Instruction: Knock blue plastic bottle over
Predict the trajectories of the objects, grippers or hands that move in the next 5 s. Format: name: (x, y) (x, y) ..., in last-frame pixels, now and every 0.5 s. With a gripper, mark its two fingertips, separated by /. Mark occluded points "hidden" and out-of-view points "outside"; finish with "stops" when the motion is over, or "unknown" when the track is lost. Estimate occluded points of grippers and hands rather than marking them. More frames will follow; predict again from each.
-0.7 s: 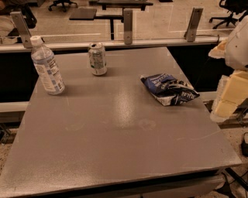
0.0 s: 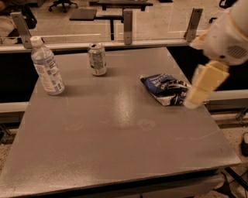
clear plastic bottle with blue label: (48, 68) (48, 68) (48, 68) (48, 68) (48, 68) (48, 68) (48, 68) (48, 68) (48, 68) (47, 68) (52, 63)
robot gripper with yellow fingers: (189, 105)/(192, 94) (160, 96)/(163, 86) (132, 88)/(135, 79) (106, 83)/(110, 74) (82, 78)/(88, 70) (68, 76)/(73, 68) (53, 74)/(59, 67) (42, 74)/(49, 66) (35, 74)/(43, 67) (32, 73)/(39, 66) (39, 67)/(45, 61)

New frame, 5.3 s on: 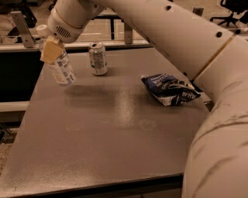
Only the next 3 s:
clear plastic bottle with blue label: (57, 58) (72, 60) (86, 62) (98, 67) (102, 72) (104, 76) (106, 81)
robot gripper with yellow fingers: (45, 62)/(50, 57) (62, 66)/(67, 60) (80, 70)/(83, 63) (93, 76)/(96, 69) (97, 80)/(100, 73) (101, 86)/(103, 78) (104, 91)/(106, 83)

